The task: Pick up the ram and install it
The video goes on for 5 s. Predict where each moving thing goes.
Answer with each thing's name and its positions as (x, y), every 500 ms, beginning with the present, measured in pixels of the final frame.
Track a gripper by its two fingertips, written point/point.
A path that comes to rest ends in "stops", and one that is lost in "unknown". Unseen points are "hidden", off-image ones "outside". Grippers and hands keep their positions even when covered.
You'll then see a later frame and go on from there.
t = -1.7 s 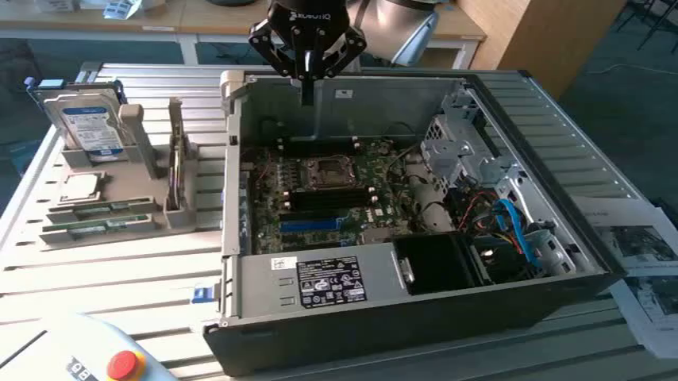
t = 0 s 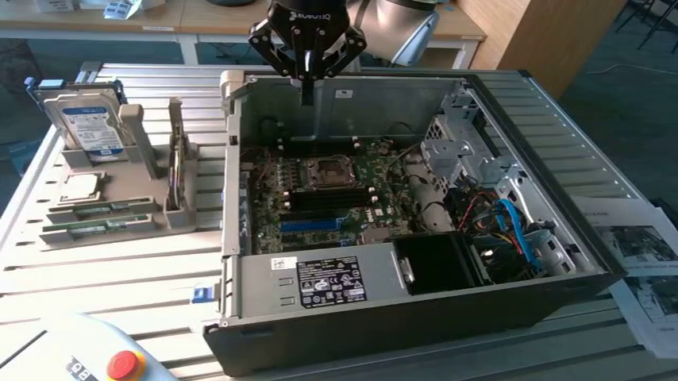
gripper: (306, 103)/(306, 103) (303, 103)/(302, 103) (294, 103)/(294, 103) (284, 104)/(284, 104) (275, 104)/(274, 104) (268, 104)/(267, 104) (259, 105)/(259, 105) (248, 105)/(248, 105) (239, 105)/(239, 105) (228, 106)/(228, 106) (218, 106)/(218, 106)

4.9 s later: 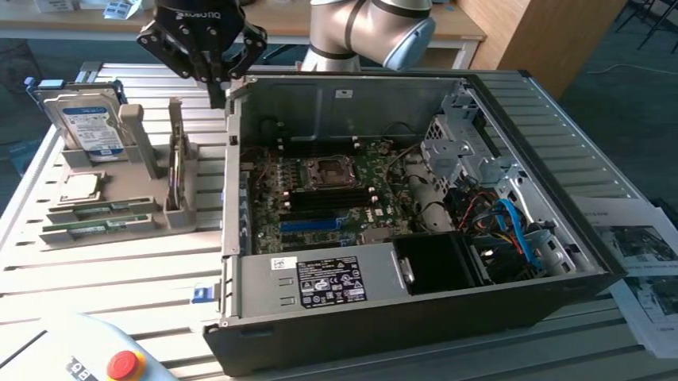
gripper: (220, 106)/(220, 106) (211, 106)/(210, 106) (197, 107)/(197, 107) (182, 107)/(182, 107) (168, 108)/(168, 108) (154, 108)/(154, 108) (141, 108)/(141, 108) (127, 109)/(127, 109) (111, 109)/(111, 109) (95, 109)/(95, 109) (79, 110)/(79, 110)

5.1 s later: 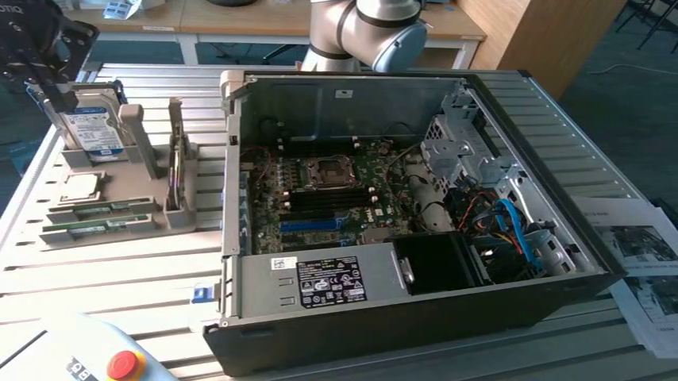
gripper: (75, 110)/(75, 110) (59, 110)/(59, 110) (52, 110)/(52, 110) (53, 109)/(52, 109) (57, 101)/(56, 101) stops

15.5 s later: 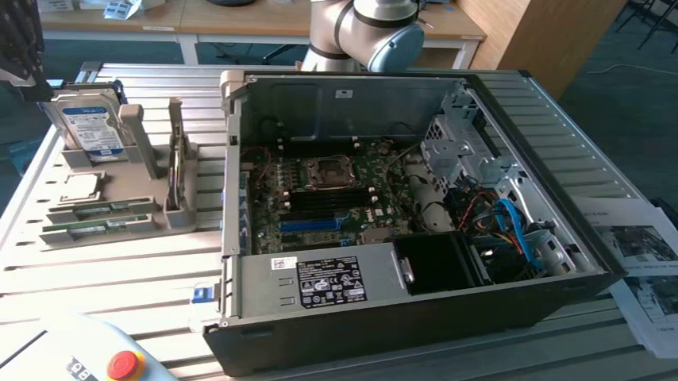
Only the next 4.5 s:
gripper: (46, 101)/(46, 101) (46, 101)/(46, 101) (46, 101)/(45, 101) (47, 104)/(47, 104) (51, 110)/(51, 110) (54, 116)/(54, 116) (58, 122)/(58, 122) (61, 127)/(61, 127) (64, 132)/(64, 133) (65, 134)/(65, 134)

